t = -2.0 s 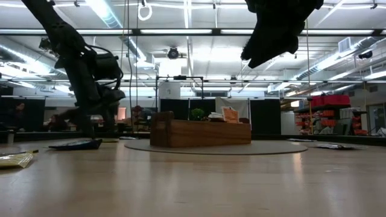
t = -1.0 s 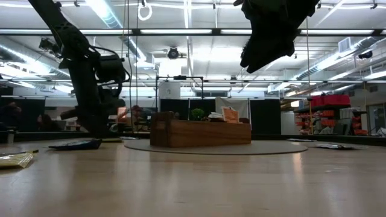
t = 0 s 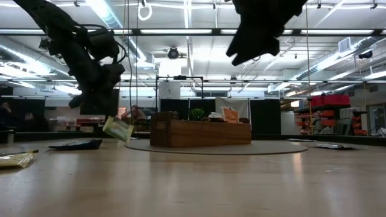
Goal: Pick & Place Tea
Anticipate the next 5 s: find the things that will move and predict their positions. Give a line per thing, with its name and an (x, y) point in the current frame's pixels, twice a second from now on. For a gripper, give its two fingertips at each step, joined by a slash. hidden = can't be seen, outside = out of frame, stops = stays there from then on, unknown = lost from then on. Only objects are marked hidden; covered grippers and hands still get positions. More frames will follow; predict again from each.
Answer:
yellow-green tea packet: (118, 130) (122, 120) (125, 110) (129, 100) (139, 83) (149, 67) (146, 72) (168, 74) (193, 81) (204, 100) (208, 112)
robot's left gripper: (114, 116)/(114, 116) (116, 112)/(116, 112) (126, 95)/(126, 95) (128, 81)/(128, 81) (136, 60)/(136, 60) (143, 49)/(143, 49) (141, 53)/(141, 53) (145, 34)/(145, 28) (129, 32)/(130, 25) (118, 27)/(119, 21) (115, 30)/(117, 24)
robot's right gripper: (227, 55)/(233, 64) (202, 52)/(206, 63) (173, 53)/(177, 64) (157, 57)/(160, 68) (158, 61)/(160, 71) (157, 58)/(159, 68) (156, 60)/(156, 61) (175, 65)/(175, 65) (199, 73)/(199, 73) (210, 90)/(210, 90) (214, 101)/(214, 101)

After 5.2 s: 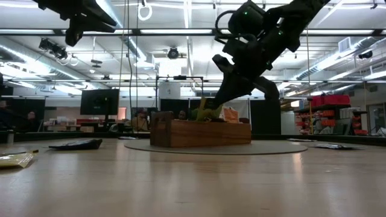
yellow-green tea packet: (208, 115) (206, 119) (206, 122) stops
yellow tea packet: (8, 160) (8, 160) (8, 160) (8, 160) (8, 160) (8, 160) (8, 160) (13, 159) (24, 157) (34, 155) (60, 145)
robot's left gripper: (115, 31)/(116, 25) (114, 34)/(115, 28) (114, 34)/(116, 28) (113, 34)/(114, 28) (103, 49)/(102, 41) (64, 81)/(56, 71) (47, 132)/(17, 116) (42, 160)/(10, 155) (39, 163)/(22, 163) (48, 163)/(48, 163) (97, 130)/(97, 130)
robot's right gripper: (215, 103)/(215, 103) (214, 110)/(214, 110) (218, 113)/(212, 108) (215, 81)/(210, 76) (218, 62)/(214, 65) (228, 65)/(225, 71) (236, 64)/(231, 72) (244, 72)/(238, 79) (242, 74)/(239, 81) (244, 76)/(241, 82) (240, 72)/(239, 80)

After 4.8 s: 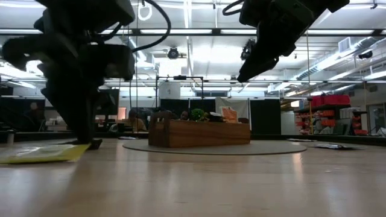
yellow tea packet: (41, 154) (105, 127) (162, 86) (184, 65) (193, 54) (195, 53) (200, 51) (210, 49) (223, 39) (221, 26) (217, 18)
robot's left gripper: (85, 144)/(85, 144) (123, 106)/(123, 106) (173, 59)/(173, 59) (194, 37)/(194, 37) (188, 40)/(188, 40) (196, 32)/(196, 32) (203, 26)/(203, 26) (209, 11)/(209, 7) (202, 5)/outside (195, 19)/(198, 6) (198, 21)/(201, 6)
robot's right gripper: (241, 73)/(239, 80) (236, 66)/(235, 76) (224, 49)/(221, 60) (211, 43)/(210, 54) (206, 33)/(206, 45) (204, 38)/(205, 48) (206, 46)/(206, 50) (212, 55)/(212, 55) (228, 36)/(228, 36) (225, 25)/(225, 25) (220, 15)/(220, 15)

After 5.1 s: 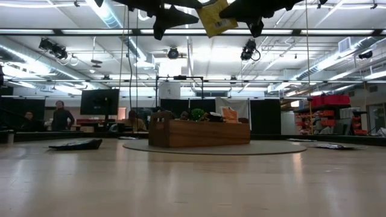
yellow tea packet: (217, 16) (209, 34) (201, 52) (198, 80) (198, 102) (200, 107) (200, 115) (200, 120) stops
robot's left gripper: (198, 20)/(201, 7) (203, 13)/(203, 12) (195, 36)/(195, 36) (186, 73)/(186, 73) (194, 91)/(194, 91) (192, 99)/(192, 99) (199, 98)/(201, 97) (200, 100)/(204, 96) (205, 70)/(208, 64) (197, 33)/(199, 27) (192, 27)/(194, 22)
robot's right gripper: (221, 16)/(221, 16) (220, 20)/(220, 20) (234, 35)/(236, 45) (257, 50)/(262, 58) (266, 66)/(271, 73) (267, 63)/(272, 71) (267, 63)/(272, 71) (267, 63)/(272, 71) (283, 75)/(287, 82) (288, 68)/(297, 83) (310, 73)/(327, 93)

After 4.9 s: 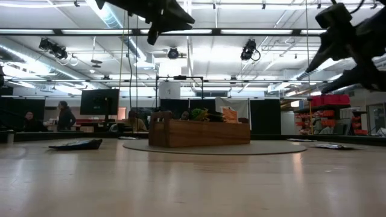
silver-grey tea packet: (335, 146) (335, 146) (335, 146) (335, 146) (323, 145) (307, 142) (296, 142) (289, 143) (289, 143) (287, 143) (285, 143)
robot's right gripper: (305, 72)/(321, 92) (347, 96)/(377, 114) (353, 135)/(384, 151) (345, 140)/(376, 154) (344, 142)/(360, 150) (329, 135)/(334, 138) (309, 132)/(315, 137) (311, 137)/(312, 139) (305, 132)/(323, 148) (300, 133)/(319, 150) (297, 139)/(310, 150)

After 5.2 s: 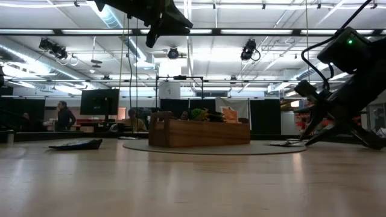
silver-grey tea packet: (285, 143) (279, 135) (266, 102) (249, 47) (226, 31) (200, 14) (196, 9) (195, 7) (198, 1) hidden hidden
robot's left gripper: (190, 32)/(192, 26) (190, 31)/(192, 25) (191, 21)/(191, 13) (189, 17)/(188, 5) (189, 22)/outside (190, 17)/outside (188, 10)/(187, 1) (187, 5)/(187, 4) outside outside outside
robot's right gripper: (300, 141)/(306, 147) (291, 127)/(291, 127) (282, 87)/(282, 87) (265, 38)/(265, 38) (242, 21)/(242, 21) (217, 7)/(217, 7) (213, 5)/(213, 5) (212, 3)/(212, 5) outside/(220, 12) outside/(214, 15) outside

